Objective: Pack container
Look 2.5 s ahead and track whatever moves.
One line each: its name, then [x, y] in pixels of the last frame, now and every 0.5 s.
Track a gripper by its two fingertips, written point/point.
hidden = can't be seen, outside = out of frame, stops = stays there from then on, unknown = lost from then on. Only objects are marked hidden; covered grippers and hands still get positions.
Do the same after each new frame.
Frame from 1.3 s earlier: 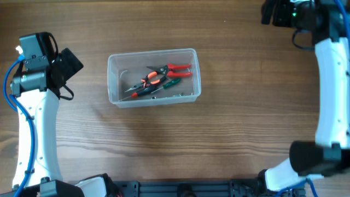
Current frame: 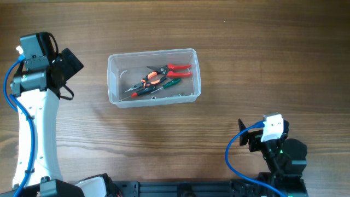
robot's left gripper: [47, 81]/[72, 62] [47, 81]/[72, 62] [45, 73]/[73, 55] [31, 76]/[61, 60] [66, 110]/[91, 98] [75, 120]/[99, 108]

